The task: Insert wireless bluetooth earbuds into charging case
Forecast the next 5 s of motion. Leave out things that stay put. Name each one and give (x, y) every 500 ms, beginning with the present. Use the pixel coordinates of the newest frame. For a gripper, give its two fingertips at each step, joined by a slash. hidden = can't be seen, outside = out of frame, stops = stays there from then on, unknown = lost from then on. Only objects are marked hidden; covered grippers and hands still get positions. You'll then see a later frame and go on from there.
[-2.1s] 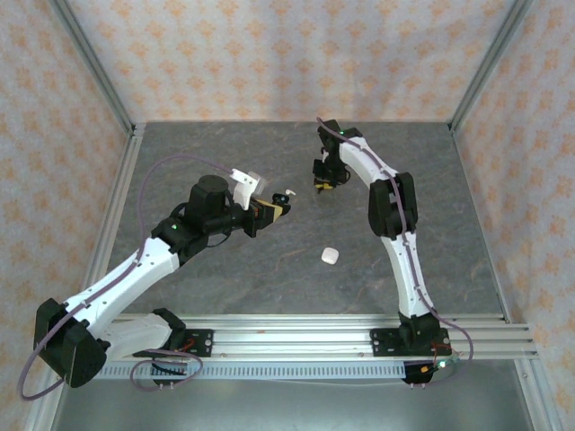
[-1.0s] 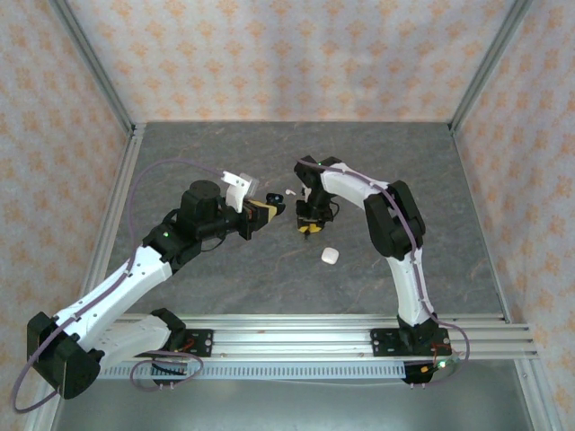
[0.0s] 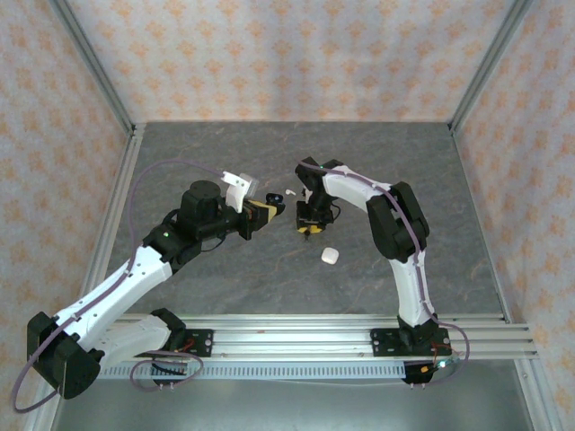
black round charging case: (276, 202) (275, 203) (273, 203) (273, 203) (275, 200) (286, 184) (293, 170) (291, 163) stops
robot's left gripper: (271, 209)/(273, 210) (270, 210)/(272, 211) (269, 209)/(271, 210) (269, 209)/(271, 210) (269, 208)/(271, 209) (282, 191)/(284, 192) (291, 175)/(293, 177) (285, 169)/(287, 171) stops
robot's right gripper: (300, 233)/(308, 232) (300, 234)/(308, 233) (302, 236)/(308, 234) (303, 237)/(307, 236) (303, 216)/(308, 215) (309, 175)/(314, 174) (317, 141)/(322, 140) (309, 136)/(312, 136) (297, 151)/(300, 150) (296, 155)/(299, 154) (290, 167)/(292, 165)

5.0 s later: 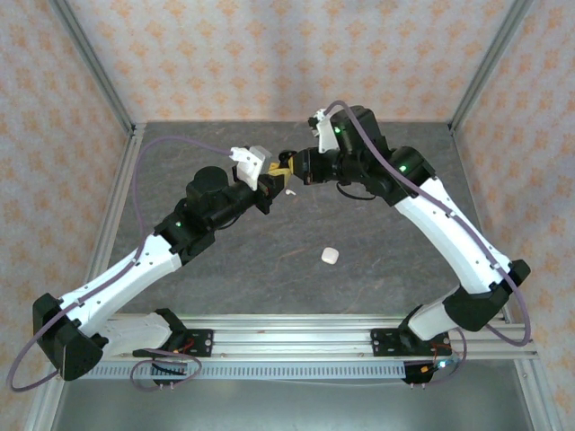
black round charging case: (287, 161) (287, 160) (287, 160) (286, 161) (285, 163) (284, 163) (284, 163) (287, 164) (293, 167) (301, 163) (305, 159)
black earbud: hidden (291, 157) (288, 157) hidden hidden hidden hidden hidden (298, 163) (304, 157) (308, 153)
robot's left gripper: (285, 168)/(287, 170) (282, 167)/(285, 169) (283, 168)/(285, 170) (283, 168)/(285, 170) (282, 171)/(285, 173) (282, 170)/(284, 172) (282, 170)/(284, 172) (282, 170)/(284, 172) (289, 175)/(291, 177) (295, 164)/(297, 166) (300, 166)/(301, 168)
robot's right gripper: (290, 167)/(292, 166) (296, 155)/(299, 154) (291, 155)/(294, 154) (288, 160)/(291, 159) (286, 163)/(291, 161) (285, 163)/(291, 161) (284, 163)/(292, 160) (284, 158)/(294, 155) (312, 137)/(319, 137) (304, 151)/(307, 152) (299, 141)/(301, 142)

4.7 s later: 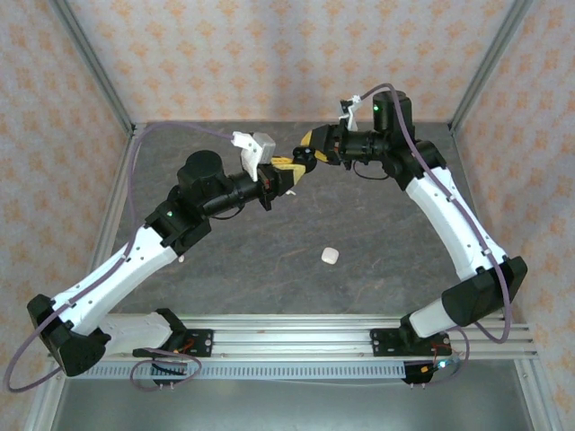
black round charging case: (305, 159) (305, 160) (302, 162) (310, 168) (314, 167) (311, 165) (303, 163) (279, 176) (256, 188) (235, 198) (234, 199)
black earbud: (308, 153) (308, 154) (306, 155) (314, 161) (318, 161) hidden hidden hidden hidden hidden hidden
robot's left gripper: (299, 165)/(301, 167) (300, 166)/(301, 168) (297, 168)/(299, 170) (305, 174)/(307, 176) (309, 172)/(310, 175) (305, 168)/(306, 169) (298, 167)/(300, 168) (242, 182)/(244, 182) (242, 203)/(244, 202) (225, 195)/(240, 193) (231, 184)/(252, 187)
robot's right gripper: (301, 146)/(303, 148) (299, 138)/(300, 139) (299, 139)/(300, 141) (303, 144)/(306, 147) (305, 147)/(309, 150) (308, 150)/(308, 151) (317, 152)/(320, 153) (339, 198)/(350, 202) (328, 232)/(340, 234) (326, 228)/(339, 231) (336, 220)/(350, 224)

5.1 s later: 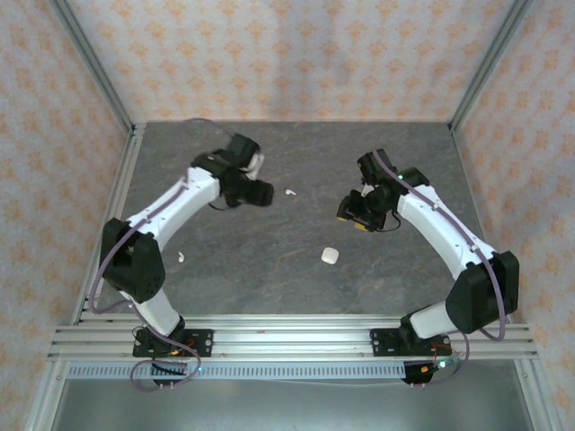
white charging case: (330, 256) hidden hidden hidden hidden (319, 229) (317, 218) (321, 211) (323, 207) (322, 206) (320, 200)
robot's left gripper: (247, 196)/(268, 201) (312, 244)/(332, 256) (322, 251)/(343, 263) (323, 256)/(337, 265) (312, 249)/(324, 257) (309, 230)/(322, 239) (310, 218)/(322, 228) (314, 212)/(326, 223) (320, 206)/(331, 216) (318, 206)/(330, 216) (302, 198)/(323, 215)
robot's right gripper: (339, 220)/(353, 224) (346, 224)/(361, 228) (365, 231)/(381, 237) (369, 231)/(385, 237) (359, 226)/(373, 233) (342, 196)/(353, 203) (328, 193)/(336, 200) (322, 197)/(329, 204) (323, 199)/(329, 204) (318, 206)/(323, 209) (320, 207)/(322, 208)

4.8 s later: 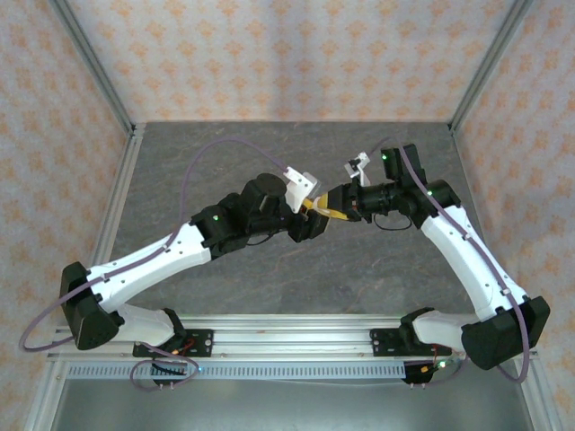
white charging case: (321, 206) (318, 191) (315, 176) (314, 166) (314, 163) (314, 161) (315, 161) (316, 161) (314, 161) (312, 169) (314, 179)
robot's left gripper: (316, 206)/(329, 218) (275, 180)/(294, 191) (299, 178)/(307, 186) (312, 170)/(314, 172) (311, 167)/(312, 168) (311, 164)/(312, 164) (311, 165)/(312, 166) (312, 166)/(313, 166) (308, 165)/(311, 166) (297, 174)/(305, 184) (306, 182)/(310, 194)
robot's right gripper: (319, 208)/(322, 209) (319, 192)/(321, 193) (316, 167)/(317, 167) (316, 172)/(316, 172) (315, 167)/(315, 167) (315, 163)/(316, 164) (318, 158)/(319, 161) (318, 157)/(318, 160) (314, 157)/(314, 157) (314, 162)/(314, 161) (315, 171)/(316, 169)

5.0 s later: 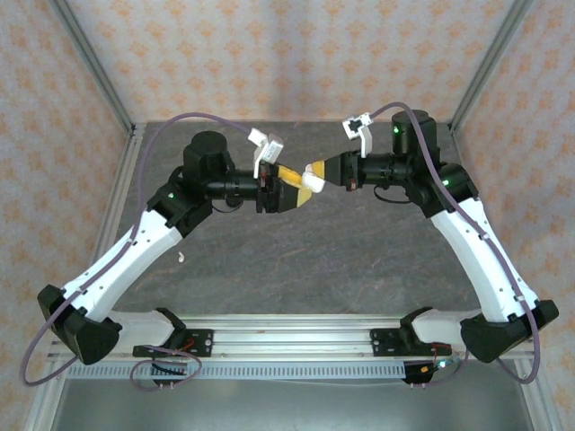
white charging case: (314, 179) (296, 182) (278, 186) (261, 189) (215, 198) (191, 202) (182, 208) (181, 210) (184, 215) (196, 223) (222, 217)
white earbud: (181, 258) (181, 258) (181, 258) (181, 258) (181, 258) hidden hidden hidden hidden hidden (296, 237)
robot's left gripper: (307, 182)/(311, 194) (315, 186)/(317, 192) (310, 191)/(311, 192) (260, 199)/(261, 200) (214, 208)/(215, 209) (194, 211)/(196, 212) (185, 217)/(187, 218) (185, 219)/(188, 219) (188, 224)/(191, 224) (195, 231)/(197, 231) (227, 224)/(229, 225)
robot's right gripper: (315, 171)/(316, 170) (315, 174)/(316, 173) (310, 174)/(317, 165) (305, 168)/(316, 167) (232, 218)/(240, 217) (177, 253)/(187, 246) (176, 264)/(187, 255) (172, 264)/(182, 254) (182, 260)/(186, 256) (234, 251)/(236, 250) (290, 243)/(301, 240)

